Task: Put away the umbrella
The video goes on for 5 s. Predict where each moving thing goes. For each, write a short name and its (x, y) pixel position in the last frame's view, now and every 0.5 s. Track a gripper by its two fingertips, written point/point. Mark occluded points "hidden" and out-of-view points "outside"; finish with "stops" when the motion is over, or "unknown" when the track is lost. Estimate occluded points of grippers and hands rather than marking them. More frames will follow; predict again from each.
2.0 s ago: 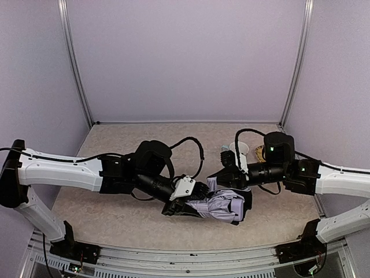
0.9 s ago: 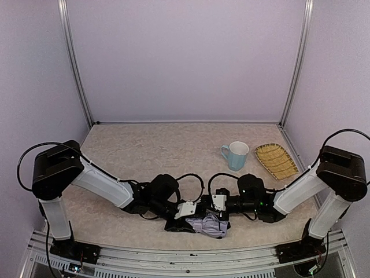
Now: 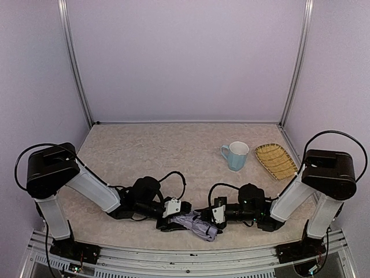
folded lavender umbrella: (195, 225) (195, 224) (195, 225) (196, 227) (197, 228) (198, 228) (198, 227) (198, 226) (198, 226) (200, 222) (201, 203)
robot's left gripper: (188, 211)/(187, 227) (188, 206)/(187, 226) (187, 215)/(186, 224) (187, 220)/(185, 225) (187, 220)/(186, 226) (188, 220)/(186, 226) (188, 220)/(186, 226) (188, 220)/(187, 226) (188, 220)/(187, 226) (189, 220)/(188, 225) (187, 205)/(187, 210)
robot's right gripper: (195, 213)/(195, 212) (188, 212)/(188, 212) (185, 212)/(185, 212) (186, 214)/(186, 206) (186, 216)/(187, 205) (183, 217)/(183, 216) (182, 217)/(182, 215) (185, 219)/(183, 215) (186, 220)/(184, 214) (189, 221)/(185, 213) (192, 239)/(187, 232)

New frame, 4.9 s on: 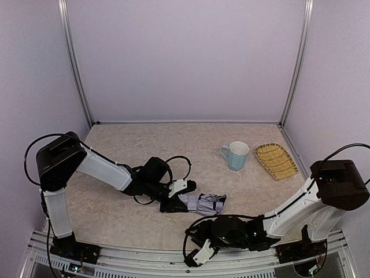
folded lavender umbrella: (201, 204) (196, 192) (193, 183) (194, 182) (194, 182) (195, 182) (199, 183) (199, 180) (196, 177) (194, 175) (192, 174)
robot's left gripper: (187, 205)/(187, 210) (184, 197)/(186, 202) (181, 192)/(185, 196) (183, 192)/(187, 196) (184, 192)/(187, 196) (184, 192)/(187, 196) (187, 190)/(190, 194) (189, 186)/(192, 189) (186, 186)/(188, 188) (184, 184)/(186, 186) (183, 185)/(185, 186)
robot's right gripper: (192, 239)/(186, 232) (186, 209)/(191, 196) (193, 189)/(199, 189) (192, 195)/(199, 197) (189, 190)/(194, 193) (191, 190)/(192, 190) (192, 178)/(192, 179) (196, 179)/(197, 179) (194, 187)/(194, 187) (191, 187)/(191, 187) (190, 184)/(190, 184)

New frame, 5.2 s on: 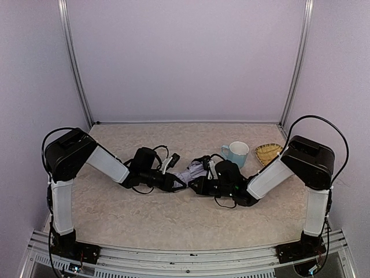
folded lavender umbrella: (192, 174) (191, 174) (192, 181) (199, 197) (197, 198) (197, 199) (195, 201) (191, 207) (194, 201) (197, 197) (197, 196)
robot's left gripper: (183, 186)/(186, 187) (182, 186)/(184, 187) (179, 189)/(182, 192) (181, 195)/(184, 208) (165, 176)/(171, 199) (153, 171)/(164, 191) (151, 169)/(162, 189) (152, 172)/(163, 190) (155, 176)/(166, 192) (155, 176)/(166, 191) (130, 160)/(147, 169)
robot's right gripper: (189, 183)/(191, 184) (194, 186)/(199, 186) (210, 191)/(217, 189) (217, 173)/(227, 170) (224, 178)/(234, 175) (183, 208)/(191, 184) (189, 207)/(191, 199) (181, 208)/(181, 205) (185, 196)/(189, 194) (188, 175)/(197, 166) (253, 151)/(272, 148)

